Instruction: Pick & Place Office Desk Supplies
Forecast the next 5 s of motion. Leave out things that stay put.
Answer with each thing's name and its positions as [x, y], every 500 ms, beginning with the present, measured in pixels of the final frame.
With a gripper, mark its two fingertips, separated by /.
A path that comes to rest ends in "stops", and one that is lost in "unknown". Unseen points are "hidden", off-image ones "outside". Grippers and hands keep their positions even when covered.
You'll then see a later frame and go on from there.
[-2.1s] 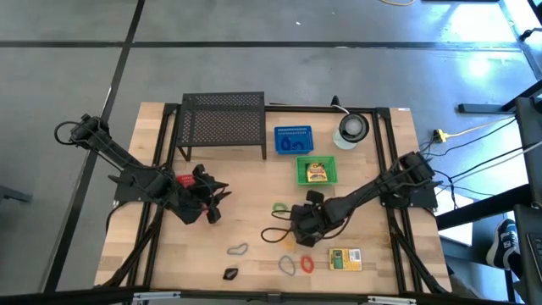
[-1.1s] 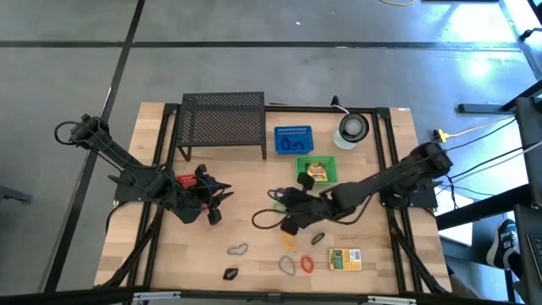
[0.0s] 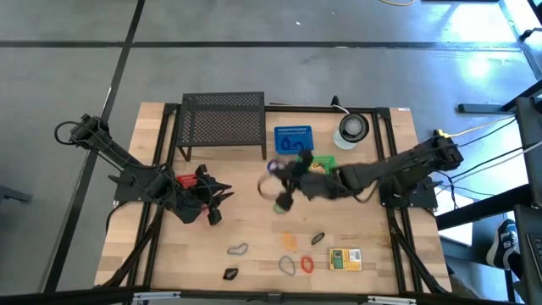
blue hair tie: [274, 166] hidden hidden hidden hidden [293, 141] stops
green hair tie: [280, 208] [280, 208] [280, 208] [280, 208] [280, 208] [280, 208] hidden hidden hidden hidden [255, 202]
robot's right gripper: [271, 171]/[272, 170] [291, 139]/[292, 139] [294, 141]/[295, 140] [292, 142]/[294, 141] [288, 143]/[296, 139] [273, 183]/[277, 177] [273, 215]/[275, 208] [274, 215]/[277, 209] [275, 213]/[277, 207] [275, 208]/[275, 207] [258, 206]/[259, 205]

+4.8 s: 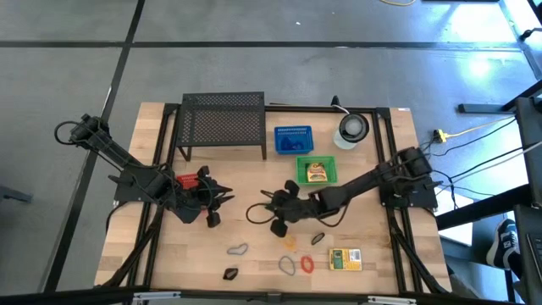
green hair tie: hidden [254, 202] [258, 193] [274, 165] [286, 146] hidden hidden hidden hidden hidden [295, 145]
robot's right gripper: [266, 207]/[266, 207] [255, 206]/[255, 205] [257, 201]/[257, 200] [273, 170]/[275, 167] [289, 142]/[291, 140] [292, 141]/[294, 139] [291, 141]/[293, 140] [290, 143]/[292, 142] [289, 141]/[295, 137] [282, 181]/[286, 176] [305, 244]/[305, 238]

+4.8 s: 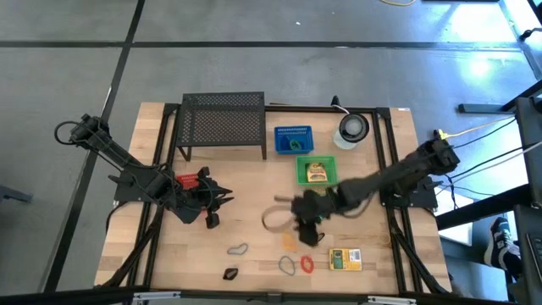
dark oval clip: [318, 239] hidden hidden hidden hidden hidden [268, 220] [270, 215] [268, 212] stops
robot's left gripper: [233, 193]/[234, 198] [233, 189]/[234, 194] [233, 189]/[234, 194] [233, 189]/[234, 194] [233, 189]/[234, 194] [233, 189]/[234, 194] [234, 190]/[235, 195] [251, 199]/[252, 205] [257, 207]/[257, 216] [263, 211]/[262, 220] [265, 213]/[264, 222]
robot's right gripper: [294, 231]/[295, 224] [309, 249]/[309, 240] [315, 247]/[315, 234] [318, 245]/[317, 234] [319, 247]/[319, 247] [292, 243]/[292, 242] [269, 228]/[269, 226] [269, 216]/[269, 215] [269, 214]/[270, 213] [265, 210]/[265, 209] [264, 212]/[264, 211]

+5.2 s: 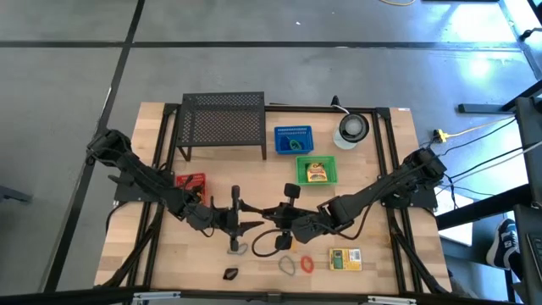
dark oval clip: [263, 212] [263, 213] [264, 213] [265, 215] [259, 214] [231, 209] hidden hidden hidden hidden hidden
robot's left gripper: [265, 212]/[264, 222] [264, 207]/[264, 217] [264, 214]/[264, 216] [264, 215]/[264, 216] [260, 213]/[260, 214] [222, 208]/[222, 208] [193, 190]/[193, 191] [193, 189]/[194, 192] [191, 184]/[195, 190] [197, 185]/[201, 190] [225, 195]/[227, 202]
robot's right gripper: [264, 212]/[264, 211] [263, 214]/[263, 212] [263, 213]/[264, 212] [263, 220]/[264, 214] [283, 220]/[286, 205] [289, 232]/[291, 219] [288, 231]/[290, 218] [288, 231]/[290, 218] [287, 228]/[289, 215] [289, 233]/[292, 220] [291, 240]/[292, 228]

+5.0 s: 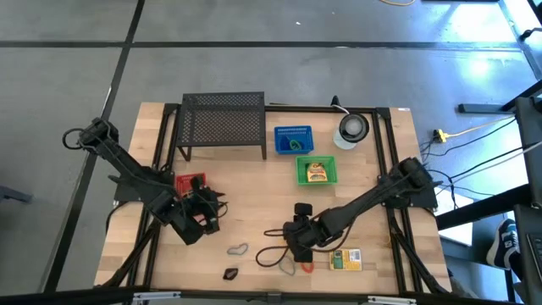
orange hair tie: hidden hidden hidden hidden [265, 198] hidden hidden hidden hidden hidden [301, 140]
robot's left gripper: [225, 195]/[227, 202] [232, 199]/[233, 206] [232, 199]/[233, 206] [232, 195]/[234, 201] [233, 195]/[234, 202] [233, 195]/[235, 202] [233, 195]/[235, 201] [233, 195]/[234, 201] [233, 195]/[234, 201] [233, 198]/[234, 204] [235, 205]/[236, 211]
robot's right gripper: [291, 240]/[292, 228] [290, 239]/[291, 227] [290, 234]/[290, 233] [275, 214]/[275, 213] [269, 188]/[270, 187] [273, 182]/[274, 181] [296, 144]/[297, 143] [300, 137]/[301, 137] [299, 140]/[306, 137] [294, 150]/[303, 144] [287, 184]/[293, 177]

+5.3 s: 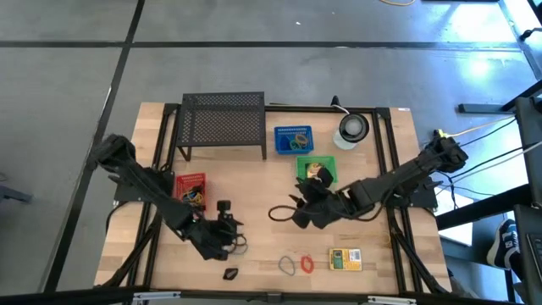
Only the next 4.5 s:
gray hair tie: [238, 249] [238, 249] [238, 249] [238, 249] [242, 249] [245, 250] [249, 249] [253, 247] [227, 223] [200, 199]
robot's left gripper: [243, 225]/[243, 233] [239, 234]/[239, 243] [234, 239]/[235, 247] [240, 246]/[240, 255] [239, 247]/[239, 249] [239, 248]/[239, 248] [251, 246]/[251, 246] [254, 242]/[254, 242] [236, 205]/[237, 205] [201, 188]/[201, 188]

